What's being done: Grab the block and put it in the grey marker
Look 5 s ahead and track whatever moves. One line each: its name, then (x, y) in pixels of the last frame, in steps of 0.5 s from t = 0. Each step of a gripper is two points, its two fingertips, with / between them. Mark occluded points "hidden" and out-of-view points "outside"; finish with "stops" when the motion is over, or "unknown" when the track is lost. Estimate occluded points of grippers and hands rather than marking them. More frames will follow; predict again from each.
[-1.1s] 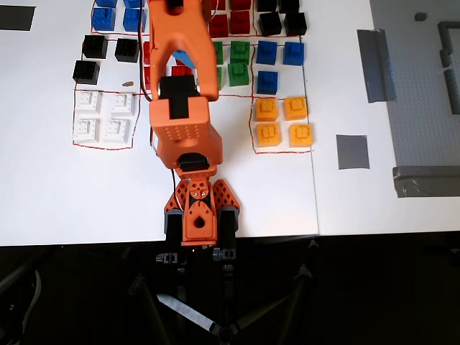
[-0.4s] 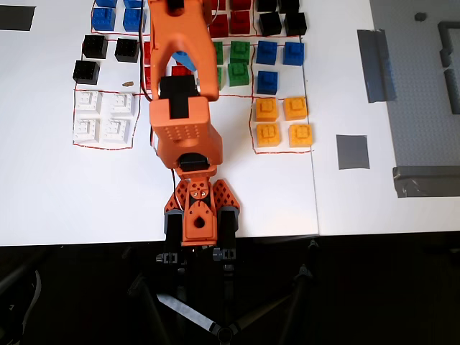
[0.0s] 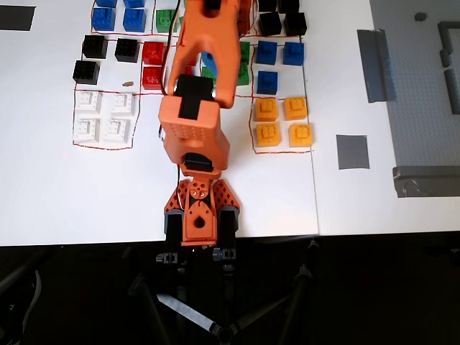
orange robot gripper: (203, 53)/(230, 55) (242, 58)/(268, 65) (244, 58)/(270, 66) (246, 61)/(272, 70) (248, 64)/(273, 74) (250, 68)/(275, 78) (251, 70)/(275, 80) (255, 77)/(276, 87) (260, 76)/(279, 85) (267, 66)/(286, 75) (303, 70)/(318, 82)

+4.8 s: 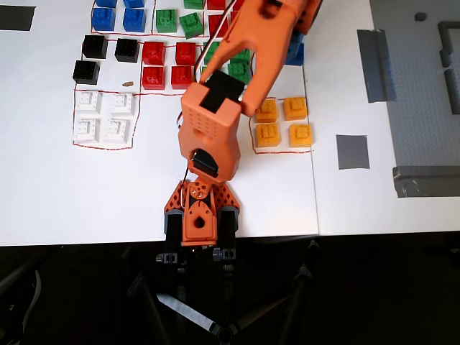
orange robot gripper: (272, 60)/(290, 69) (349, 85)/(360, 101) (374, 132)/(379, 151) (358, 141)/(363, 160) (348, 138)/(354, 157) (345, 133)/(353, 157) (354, 115)/(364, 138) (348, 88)/(363, 109) (262, 61)/(285, 71) (201, 54)/(227, 56) (172, 52)/(198, 50)

